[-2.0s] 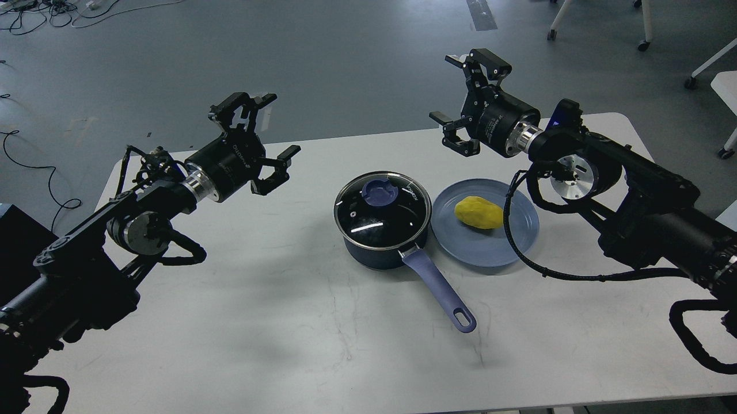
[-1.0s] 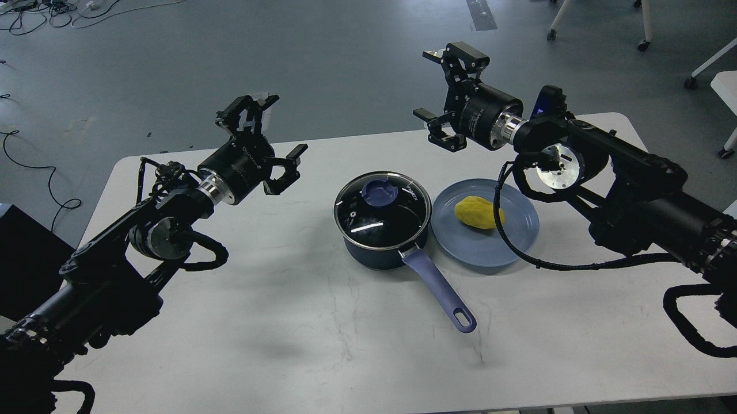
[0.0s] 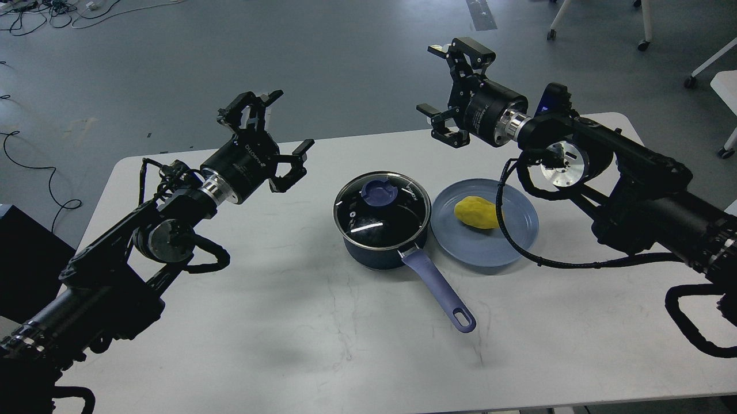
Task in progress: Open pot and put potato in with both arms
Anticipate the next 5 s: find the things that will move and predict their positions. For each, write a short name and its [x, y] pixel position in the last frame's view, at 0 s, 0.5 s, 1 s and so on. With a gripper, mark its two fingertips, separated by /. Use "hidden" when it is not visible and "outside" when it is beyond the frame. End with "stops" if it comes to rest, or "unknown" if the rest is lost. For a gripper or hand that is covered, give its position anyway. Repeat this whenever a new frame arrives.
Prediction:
glass lid with blue knob: [382, 209] [382, 209] [382, 209] [382, 209] [382, 209] [382, 209] [382, 209] [385, 209] [387, 208] [381, 182] [316, 170]
robot's left gripper: [282, 95]/[312, 140] [283, 53]/[300, 98] [397, 143]/[362, 125] [410, 201]/[379, 168] [410, 200]/[379, 171] [410, 208]/[379, 179] [409, 209]/[379, 181] [406, 203]/[390, 187] [408, 200]/[392, 185] [399, 171]/[383, 155] [327, 158]/[311, 142]
robot's right gripper: [427, 48]/[415, 103] [446, 34]/[432, 90] [502, 20]/[482, 75] [538, 50]/[520, 102] [566, 40]/[547, 93] [568, 39]/[549, 92] [568, 40]/[549, 92] [566, 43]/[547, 95] [565, 44]/[547, 96] [561, 43]/[544, 95] [558, 42]/[541, 94]

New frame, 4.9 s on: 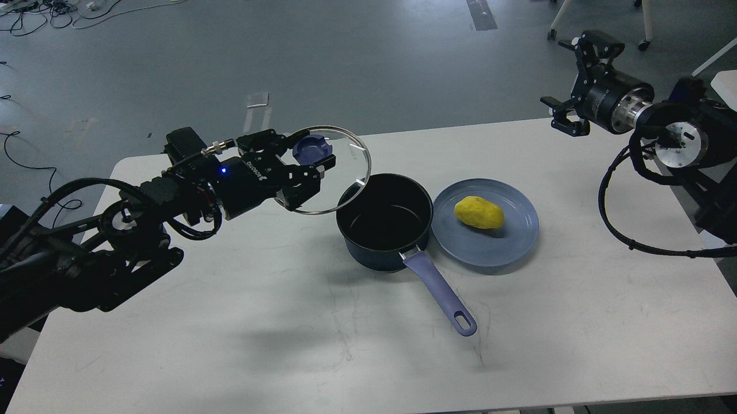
glass lid with blue knob: [324, 169] [275, 173] [265, 212] [276, 239] [278, 246] stops
robot's left gripper: [338, 160]/[322, 144] [285, 160]/[268, 148] [276, 199]/[259, 188] [290, 226]/[274, 216] [293, 235]/[276, 224] [293, 243]/[273, 230] [298, 252]/[267, 231] [294, 239]/[262, 222] [283, 211]/[251, 197] [238, 12]/[252, 64] [258, 49]/[271, 99]
robot's right gripper: [558, 42]/[541, 94] [558, 42]/[540, 95] [558, 43]/[540, 95] [558, 44]/[540, 96] [557, 44]/[539, 97] [556, 44]/[539, 97] [561, 44]/[543, 96] [557, 43]/[539, 95] [558, 35]/[540, 88] [505, 67]/[517, 111] [474, 177]/[506, 171]

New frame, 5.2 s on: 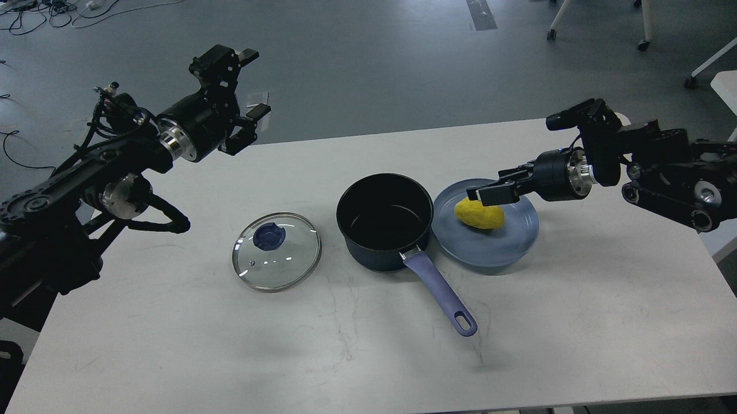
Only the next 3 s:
yellow potato: [479, 213] [479, 211] [477, 208] [465, 194] [415, 146] [374, 204] [375, 216]
robot's left gripper: [254, 51]/[267, 101] [252, 52]/[266, 102] [244, 57]/[257, 106] [228, 55]/[242, 105] [227, 56]/[241, 105] [221, 54]/[236, 103] [218, 45]/[235, 95]
robot's right gripper: [468, 198]/[497, 181] [468, 214]/[493, 189] [475, 220]/[488, 205] [468, 205]/[468, 205] [399, 156]/[399, 156] [374, 218]/[396, 184] [342, 63]/[370, 89]

